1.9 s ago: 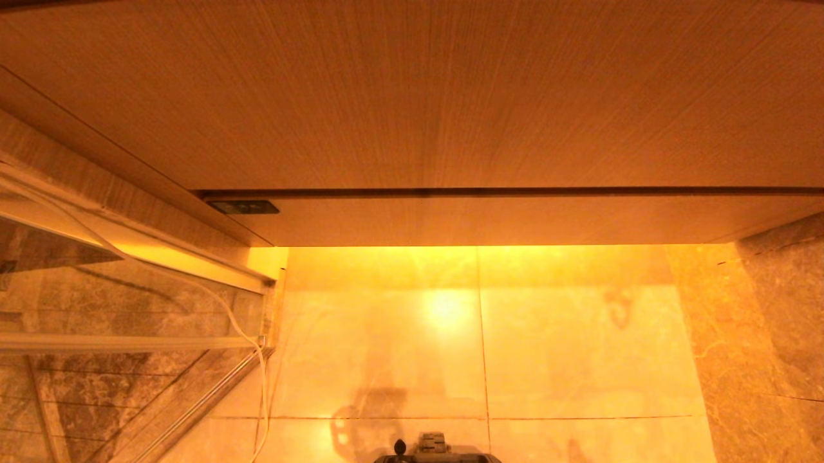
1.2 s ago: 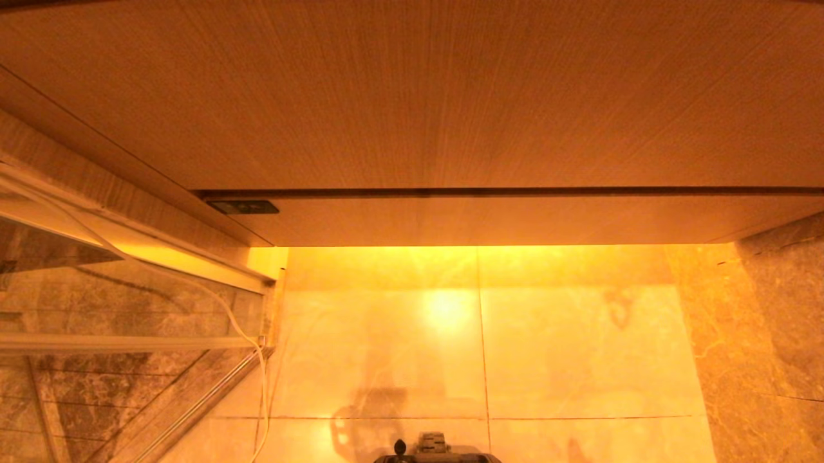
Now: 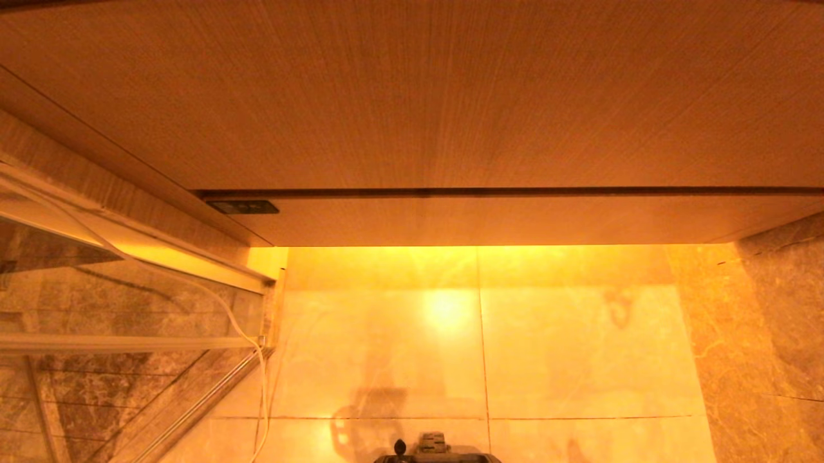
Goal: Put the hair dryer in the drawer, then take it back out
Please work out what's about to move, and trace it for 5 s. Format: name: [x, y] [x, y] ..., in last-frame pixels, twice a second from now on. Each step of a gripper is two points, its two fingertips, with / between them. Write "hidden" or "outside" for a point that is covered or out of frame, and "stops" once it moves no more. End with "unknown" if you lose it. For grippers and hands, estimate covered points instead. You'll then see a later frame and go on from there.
robot's right gripper: outside outside outside [780, 389]/[780, 387] outside outside [691, 353]/[691, 350] [655, 348]/[647, 306] [608, 319]/[610, 259] [583, 305]/[594, 240] [571, 303]/[580, 233]

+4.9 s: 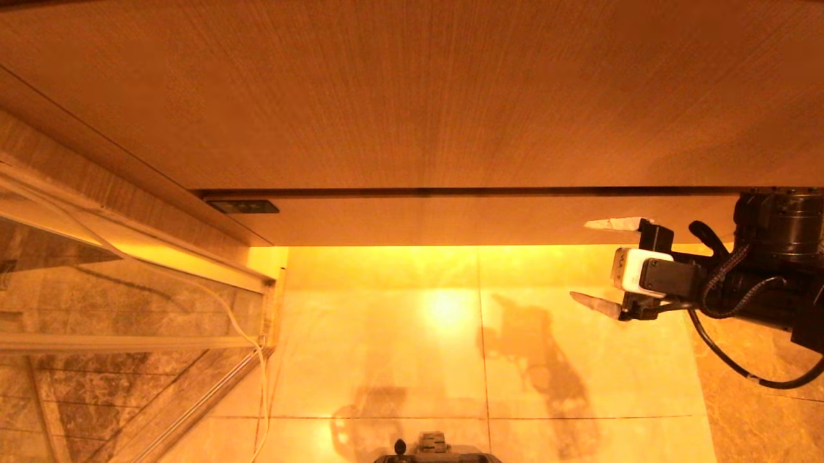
robot's right gripper: [570, 302]/[580, 233] [567, 284]/[580, 215] [560, 283]/[573, 215] [556, 277]/[570, 212] [559, 271]/[574, 208] [573, 257]/[590, 191] [570, 274]/[579, 210] [569, 268]/[576, 206] [564, 255]/[573, 195] [558, 257]/[566, 199] [561, 286]/[563, 227]

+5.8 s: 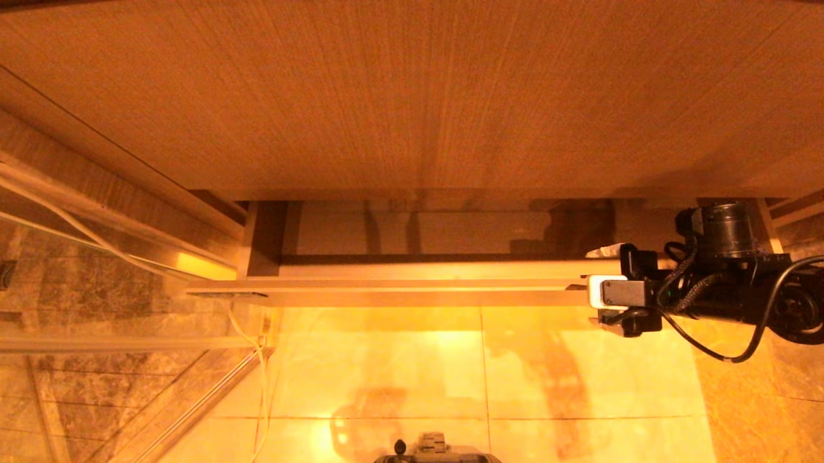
wooden drawer: [507, 250] [508, 262] [509, 280] [511, 301] [512, 322] [512, 332] stops
robot's right gripper: [591, 326]/[585, 262] [633, 364]/[622, 290] [665, 358]/[666, 276] [690, 349]/[695, 267] [743, 326]/[745, 312] outside outside outside outside outside outside

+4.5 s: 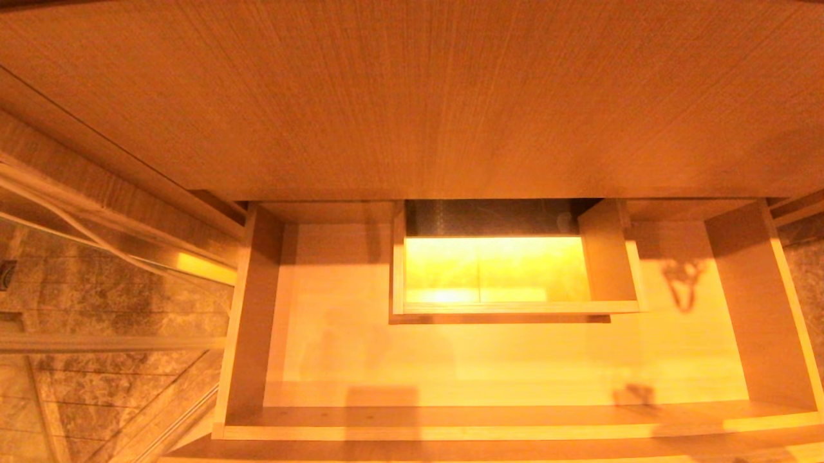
wooden drawer: [512, 333] [512, 333] [512, 337] [512, 340] [512, 340] [508, 344] [503, 350] stops
white hair dryer: hidden hidden hidden hidden hidden hidden [801, 22] [800, 24] [800, 24] [796, 30] [792, 37]

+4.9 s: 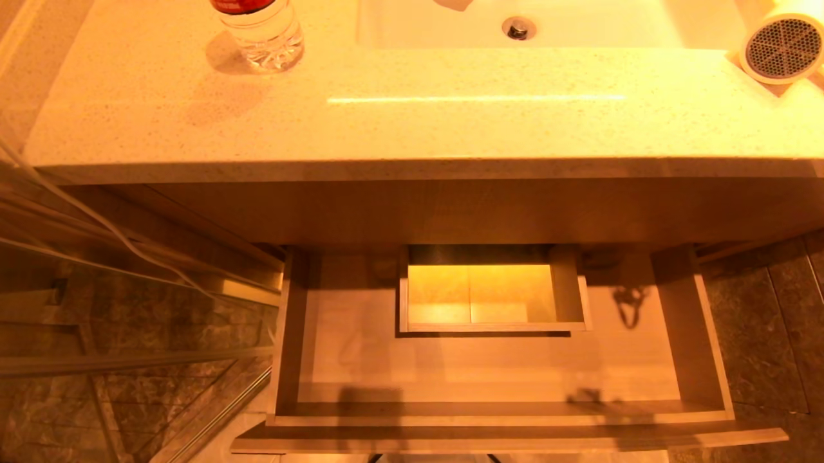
wooden drawer: [498, 351] [498, 351] [498, 354] [500, 373] [502, 381] [500, 383] [498, 384] [499, 397] [502, 415] stops
white hair dryer: [792, 37] [792, 37] [793, 43] [803, 83] [806, 106] [801, 117] [796, 127] [801, 163] [809, 211] stops

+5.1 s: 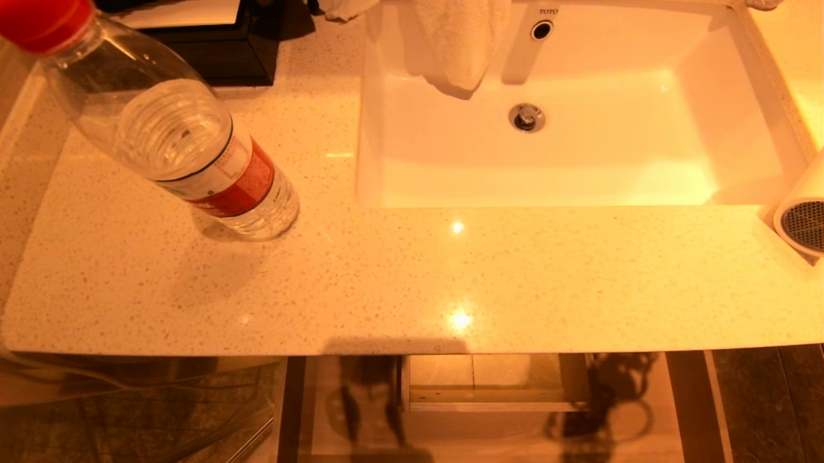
white hair dryer: [809, 211] [809, 211] [809, 211] [809, 210] [809, 210] [810, 210] [807, 198] [803, 180] [801, 172] stops
robot's right gripper: outside outside outside outside outside outside outside [822, 219]/outside outside [816, 226]/outside [808, 241]/outside

